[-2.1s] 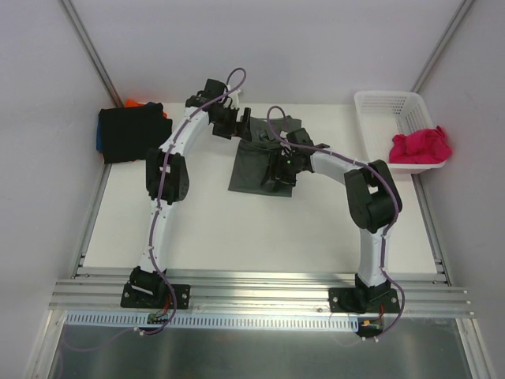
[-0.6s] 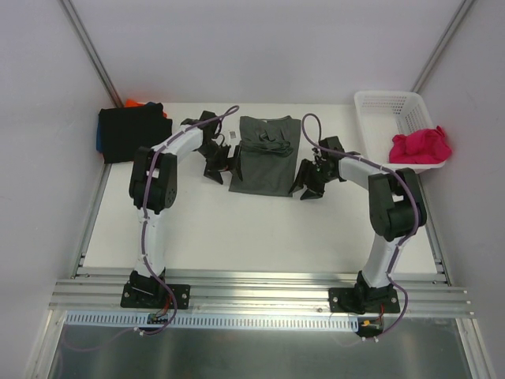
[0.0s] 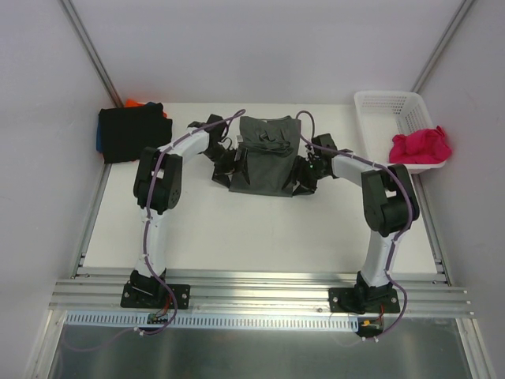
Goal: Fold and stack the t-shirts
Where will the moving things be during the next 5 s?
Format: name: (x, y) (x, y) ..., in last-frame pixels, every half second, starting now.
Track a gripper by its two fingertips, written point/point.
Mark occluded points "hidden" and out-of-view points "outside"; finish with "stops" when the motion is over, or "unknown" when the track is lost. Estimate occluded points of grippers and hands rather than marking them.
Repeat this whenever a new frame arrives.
dark grey t-shirt: (265, 156) (266, 156) (264, 159) (263, 156) (263, 154) (264, 151) (261, 146) (259, 141) (262, 135) (264, 132) (265, 132)
robot's left gripper: (232, 187)/(249, 184) (237, 188)/(247, 186) (239, 194)/(241, 194) (239, 180)/(239, 180) (238, 164)/(239, 164) (240, 153)/(240, 153) (235, 136)/(236, 137) (236, 138)/(237, 138) (231, 120)/(238, 121) (222, 108)/(240, 112) (210, 113)/(230, 116)
robot's right gripper: (283, 189)/(293, 194) (283, 192)/(287, 194) (286, 193)/(287, 194) (290, 184)/(290, 184) (289, 164)/(289, 164) (286, 155)/(286, 155) (283, 135)/(284, 135) (280, 137)/(280, 137) (281, 130)/(281, 130) (279, 124)/(297, 125) (274, 125)/(291, 127)

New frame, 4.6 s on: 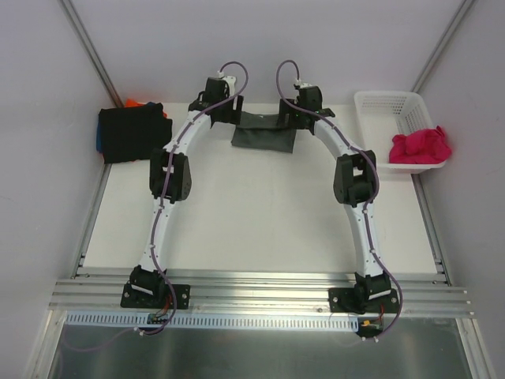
dark grey t-shirt: (265, 132) (265, 132) (266, 131) (271, 148) (276, 160) stops
robot's left gripper: (220, 115)/(239, 119) (204, 105)/(226, 109) (184, 109)/(208, 118) (185, 109)/(209, 116) (195, 134)/(214, 138) (236, 143)/(250, 143) (253, 151)/(265, 150) (257, 155)/(269, 154) (261, 146)/(273, 146) (262, 128)/(277, 129) (225, 131)/(241, 128)
robot's right gripper: (279, 124)/(299, 125) (267, 121)/(282, 124) (262, 132)/(274, 139) (267, 150)/(280, 159) (279, 172)/(293, 180) (279, 153)/(295, 160) stops

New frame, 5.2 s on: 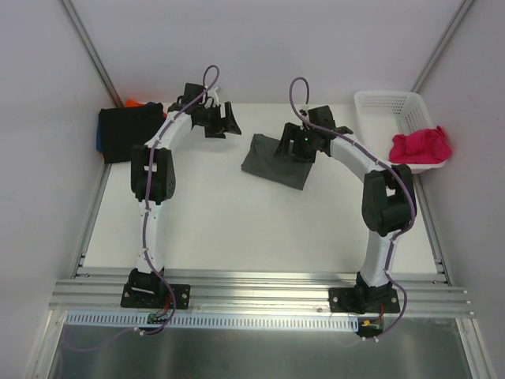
dark grey t-shirt: (278, 161) (278, 161) (278, 161) (278, 162) (266, 165) (224, 171) (181, 183) (159, 193) (147, 191) (138, 191) (134, 190)
robot's left gripper: (226, 137)/(241, 133) (237, 151)/(251, 144) (248, 151)/(261, 144) (257, 154)/(263, 152) (255, 158)/(256, 158) (201, 157)/(202, 156) (173, 179)/(175, 179) (144, 181)/(145, 181) (127, 182)/(128, 182) (115, 181)/(116, 181) (109, 182)/(110, 182)
robot's right gripper: (275, 155)/(293, 160) (272, 154)/(289, 160) (271, 158)/(288, 164) (271, 158)/(288, 164) (273, 155)/(290, 162) (308, 119)/(325, 128) (309, 127)/(326, 136) (310, 129)/(328, 139) (314, 133)/(331, 143) stops

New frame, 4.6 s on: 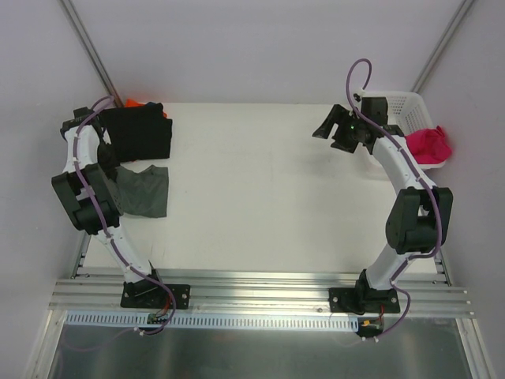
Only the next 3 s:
robot's left gripper: (113, 182)/(114, 182) (106, 183)/(107, 182) (101, 182)/(103, 182) (86, 187)/(113, 180) (89, 158)/(120, 153) (171, 136)/(198, 135) (189, 96)/(217, 99)
robot's right gripper: (314, 135)/(332, 145) (315, 135)/(333, 145) (316, 137)/(334, 146) (315, 139)/(333, 148) (317, 139)/(336, 146) (331, 140)/(356, 147) (353, 131)/(384, 134)

